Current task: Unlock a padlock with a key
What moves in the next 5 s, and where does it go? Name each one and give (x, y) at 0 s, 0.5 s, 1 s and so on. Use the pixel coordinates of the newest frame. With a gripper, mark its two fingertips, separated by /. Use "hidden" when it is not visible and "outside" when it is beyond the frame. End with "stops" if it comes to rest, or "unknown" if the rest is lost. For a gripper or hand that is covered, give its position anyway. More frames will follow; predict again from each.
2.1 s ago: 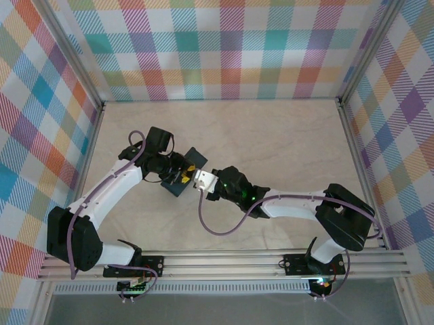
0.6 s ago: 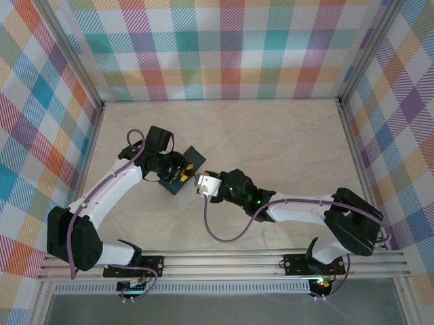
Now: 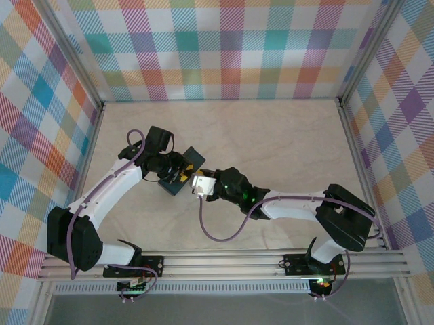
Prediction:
blue tin box with painted lid: (182, 171) (182, 171) (185, 172) (200, 171) (214, 170) (226, 169) (233, 167) stops
small black padlock: (186, 172) (186, 172) (188, 172) (198, 176) (208, 180) (218, 182) (224, 180) stops
silver keys on a ring: (193, 175) (193, 175) (194, 176) (204, 181) (213, 185) (223, 187) (229, 185) (230, 186) (229, 188) stops
robot's left gripper: (187, 172)/(190, 167) (187, 172)/(190, 167) (186, 171)/(190, 166) (189, 167)/(189, 167) (186, 167)/(187, 165) (180, 170)/(185, 167) (185, 171)/(191, 168) (186, 172)/(191, 168) (185, 172)/(192, 169) (202, 175)/(216, 173) (213, 187)/(225, 185)
robot's right gripper: (196, 176)/(198, 171) (196, 174)/(197, 172) (196, 173)/(196, 172) (200, 173)/(200, 173) (209, 177)/(209, 177) (227, 183)/(227, 183) (235, 185)/(235, 185) (235, 183)/(235, 183) (239, 189)/(241, 190) (246, 177)/(256, 180) (250, 169)/(260, 172)

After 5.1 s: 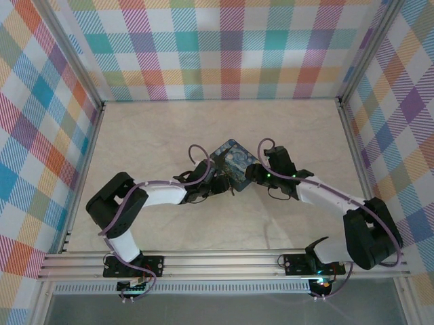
blue tin box with painted lid: (235, 165) (236, 163) (237, 161) (237, 161) (234, 162) (222, 165) (210, 170) (202, 175) (199, 177) stops
small black padlock: (224, 179) hidden hidden hidden hidden (212, 187) (208, 185) (205, 181) (205, 178) stops
silver keys on a ring: (231, 190) (232, 189) (233, 188) (233, 188) (228, 187) (222, 189) (214, 192) (211, 186) (212, 181) stops
robot's left gripper: (216, 184)/(227, 182) (223, 179)/(231, 177) (224, 179)/(232, 177) (225, 178)/(231, 177) (220, 181)/(226, 180) (215, 182)/(221, 180) (208, 183)/(213, 179) (203, 178)/(207, 173) (204, 175)/(209, 170) stops
robot's right gripper: (249, 171)/(259, 173) (247, 174)/(258, 176) (247, 174)/(257, 176) (249, 177)/(259, 179) (249, 178)/(259, 181) (241, 163)/(251, 165) (233, 150)/(241, 152) (228, 179)/(232, 179) (217, 180)/(219, 180) (212, 180)/(214, 180) (212, 178)/(212, 178)

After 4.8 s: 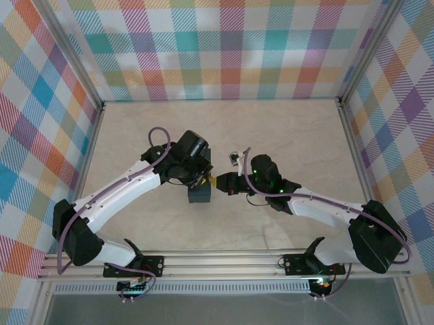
blue tin box with painted lid: (199, 175) (197, 175) (195, 176) (191, 178) (194, 179) (194, 179) (193, 178) (197, 173) (201, 176) (199, 182) (199, 181)
small black padlock: (205, 177) (204, 177) (201, 177) (197, 177) (199, 179) (199, 179) (198, 178) (200, 173) (202, 173) (202, 179) (208, 179)
silver keys on a ring: (212, 180) (209, 180) (207, 179) (202, 178) (205, 181) (204, 181) (204, 180) (205, 177) (207, 179) (205, 187) (212, 186)
robot's left gripper: (204, 174)/(208, 169) (203, 174)/(207, 169) (199, 174)/(203, 169) (195, 174)/(199, 169) (198, 176)/(202, 171) (198, 176)/(202, 172) (197, 176)/(201, 171) (199, 170)/(203, 166) (200, 173)/(204, 168) (199, 178)/(203, 173) (195, 172)/(203, 161)
robot's right gripper: (213, 178)/(213, 178) (210, 176)/(210, 176) (209, 176)/(212, 175) (224, 176)/(227, 172) (205, 185)/(206, 179) (206, 182)/(207, 177) (204, 178)/(204, 176) (207, 171)/(207, 171) (215, 170)/(215, 170) (219, 176)/(222, 171) (217, 176)/(221, 171)

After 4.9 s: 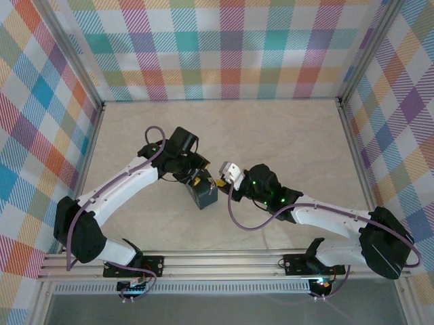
blue tin box with painted lid: (199, 181) (198, 181) (198, 181) (198, 180) (201, 179) (203, 177) stops
small black padlock: (209, 179) (206, 178) (204, 177) (202, 175) (204, 172) (205, 169) (203, 162) (217, 157) (250, 168) (256, 180) (256, 180)
silver keys on a ring: (212, 186) hidden hidden hidden hidden hidden (213, 174) (216, 169) hidden (261, 191) (260, 189)
robot's left gripper: (198, 175)/(206, 166) (173, 166)/(184, 156) (169, 161)/(183, 153) (172, 159)/(186, 152) (174, 161)/(187, 155) (176, 163)/(188, 157) (174, 161)/(186, 154) (167, 160)/(179, 152) (162, 159)/(175, 152) (159, 160)/(173, 153) (159, 161)/(172, 154)
robot's right gripper: (218, 178)/(222, 172) (207, 174)/(213, 164) (202, 175)/(207, 162) (203, 178)/(207, 169) (205, 173)/(208, 169) (204, 166)/(207, 163) (202, 161)/(205, 159) (217, 149)/(221, 147) (255, 175)/(260, 174) (241, 166)/(255, 162) (206, 174)/(223, 160)

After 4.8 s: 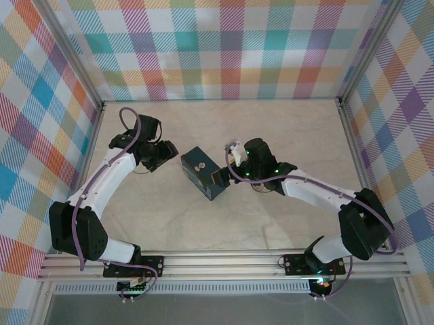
blue tin box with painted lid: (203, 173) (203, 173) (203, 171) (202, 166) (204, 160) (206, 159) (209, 160) (212, 159) (214, 156) stops
robot's left gripper: (159, 160)/(172, 153) (159, 162)/(172, 155) (159, 162)/(172, 155) (158, 162)/(171, 155) (158, 155)/(171, 148) (183, 161)/(196, 156) (190, 160)/(202, 155) (190, 158)/(202, 154) (195, 154)/(208, 150) (192, 154)/(211, 150) (136, 154)/(161, 152)
robot's right gripper: (215, 171)/(233, 159) (202, 179)/(218, 165) (202, 181)/(216, 170) (206, 169)/(219, 171) (208, 166)/(226, 163) (208, 168)/(226, 164) (212, 168)/(229, 165) (223, 155)/(239, 157) (233, 155)/(252, 156) (243, 156)/(262, 156) (285, 156)/(308, 159)

